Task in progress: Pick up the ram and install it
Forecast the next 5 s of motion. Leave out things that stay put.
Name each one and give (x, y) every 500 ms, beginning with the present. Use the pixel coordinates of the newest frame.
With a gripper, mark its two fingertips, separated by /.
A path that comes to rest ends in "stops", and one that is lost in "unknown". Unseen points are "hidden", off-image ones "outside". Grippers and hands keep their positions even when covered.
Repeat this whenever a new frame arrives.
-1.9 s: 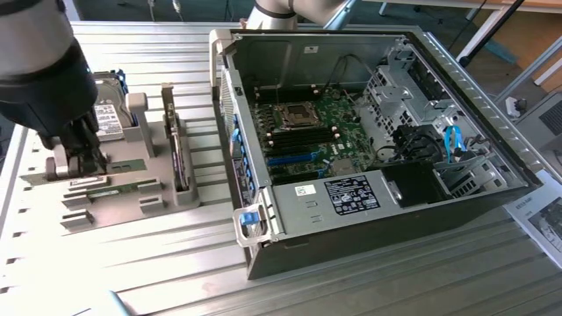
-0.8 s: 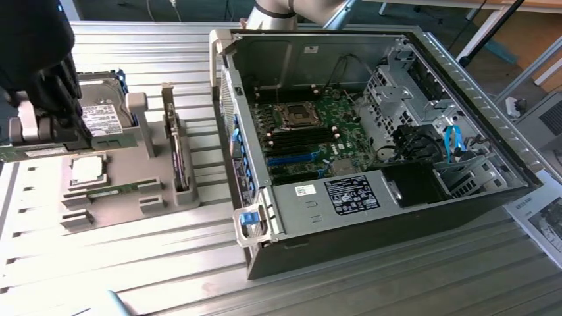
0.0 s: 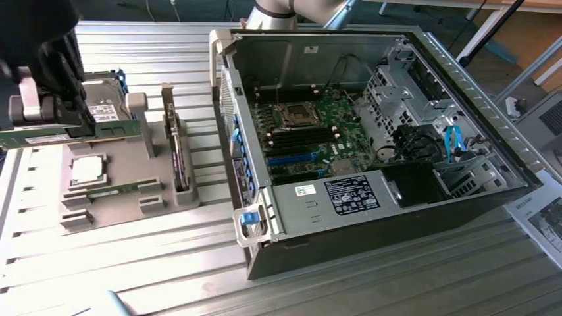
green RAM stick: (68, 134) (107, 131) (140, 128) (169, 126) (199, 126) (226, 126) (248, 126) (272, 126) (297, 126) (321, 126) (343, 126)
black robot gripper: (81, 133)/(82, 127) (121, 130)/(121, 124) (154, 128)/(154, 122) (183, 126)/(183, 120) (212, 126)/(212, 120) (238, 126)/(238, 120) (259, 126)/(258, 121) (282, 126)/(281, 121) (307, 127)/(305, 122) (331, 127)/(329, 122) (353, 126)/(351, 121)

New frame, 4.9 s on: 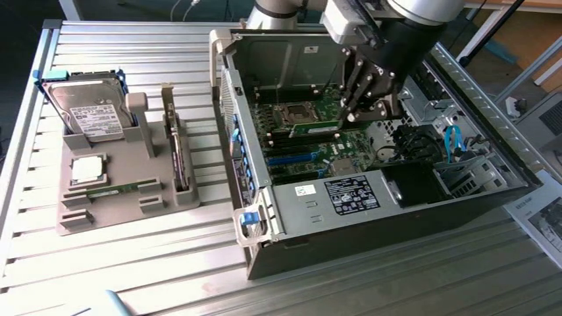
green RAM stick: (340, 126) (357, 126) (378, 125) (378, 125) (372, 120) (361, 111) (350, 112) (340, 113) (330, 113) (319, 114) (315, 117)
black robot gripper: (350, 126)/(348, 121) (366, 126)/(365, 121) (388, 125)/(386, 120) (388, 125)/(386, 120) (381, 120)/(379, 116) (370, 112)/(368, 108) (359, 113)/(358, 108) (349, 113)/(347, 109) (339, 114)/(337, 109) (329, 114)/(327, 110) (324, 117)/(323, 113)

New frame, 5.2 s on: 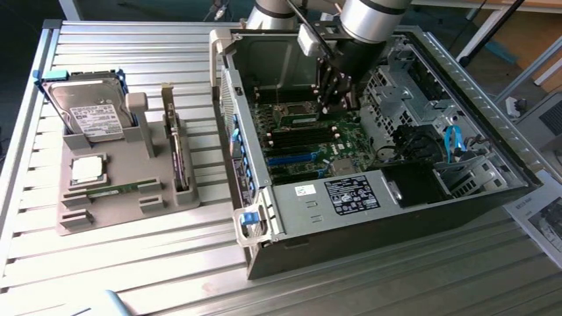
green RAM stick: (313, 118) (311, 124) (309, 129) (307, 133) stops
black robot gripper: (323, 118)/(321, 114) (320, 124)/(318, 120) (318, 129)/(316, 125) (316, 133)/(314, 129) stops

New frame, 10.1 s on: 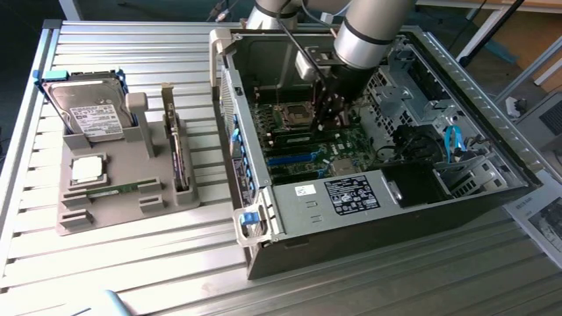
black robot gripper: (319, 134)/(315, 126) (321, 127)/(317, 120) (323, 121)/(320, 114) (325, 114)/(322, 107) (328, 107)/(324, 101) (336, 107)/(332, 101) (344, 106)/(341, 100) (352, 106)/(349, 100) (357, 105)/(354, 100) (362, 106)/(360, 103) (362, 107)/(360, 104)

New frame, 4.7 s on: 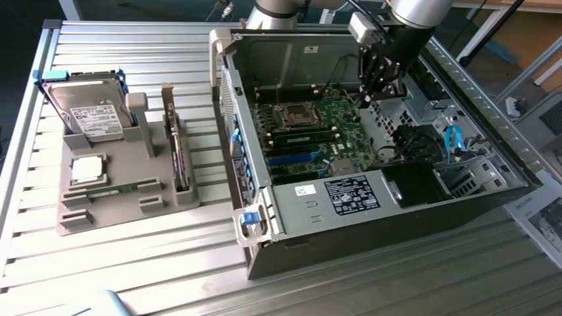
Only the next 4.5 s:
black robot gripper: (364, 106)/(362, 104) (361, 107)/(359, 105) (354, 110)/(352, 108) (349, 114)/(347, 112) (345, 119)/(343, 117) (343, 123)/(341, 120) (341, 125)/(340, 122) (340, 127)/(338, 124) stops

